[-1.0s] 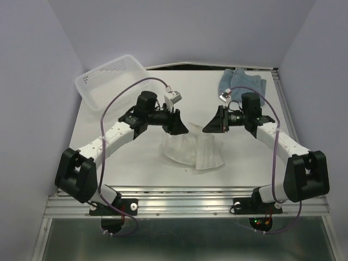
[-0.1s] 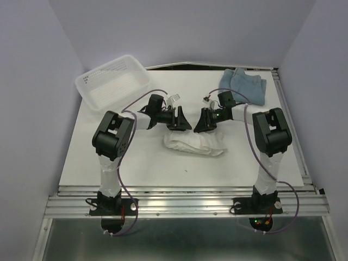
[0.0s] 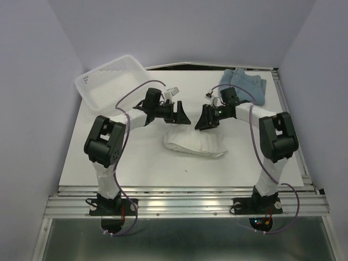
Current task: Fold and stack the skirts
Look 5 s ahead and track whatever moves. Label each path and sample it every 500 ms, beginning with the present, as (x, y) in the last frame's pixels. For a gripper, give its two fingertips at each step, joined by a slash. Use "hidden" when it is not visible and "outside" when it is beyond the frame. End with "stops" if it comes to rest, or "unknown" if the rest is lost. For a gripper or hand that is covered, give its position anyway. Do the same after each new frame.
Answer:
white skirt: (195, 141) (194, 139) (194, 139) (194, 138) (194, 138) (199, 129) (205, 116) (201, 121) (198, 122) (200, 117) (213, 92)
robot's left gripper: (182, 121)/(190, 122) (159, 121)/(172, 122) (158, 139)/(171, 135) (169, 149)/(180, 144) (175, 146)/(179, 144) (183, 124)/(183, 124) (193, 111)/(193, 111) (183, 129)/(183, 129) (183, 126)/(183, 126) (183, 123)/(183, 123) (193, 92)/(193, 92)
robot's right gripper: (195, 128)/(199, 128) (207, 128)/(220, 132) (210, 148)/(221, 159) (205, 140)/(215, 151) (208, 141)/(214, 147) (214, 134)/(214, 134) (222, 115)/(222, 115) (212, 126)/(223, 131) (207, 122)/(218, 129) (210, 126)/(210, 126) (221, 98)/(221, 98)

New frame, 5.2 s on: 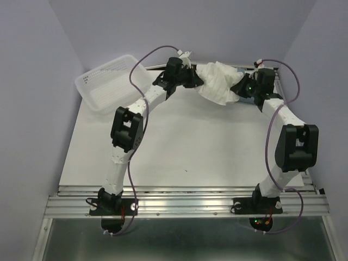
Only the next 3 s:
white skirt: (219, 83) (228, 83) (237, 84) (239, 84) stops
robot's left gripper: (203, 82)/(203, 82) (227, 78)/(227, 78) (210, 83)/(220, 83) (201, 81)/(213, 81) (172, 58)/(188, 62) (122, 96)/(140, 100) unknown
robot's right gripper: (234, 87)/(234, 87) (261, 76)/(261, 76) (256, 91)/(256, 91) (251, 81)/(262, 86) (259, 64)/(276, 66) (244, 104)/(259, 103) unknown

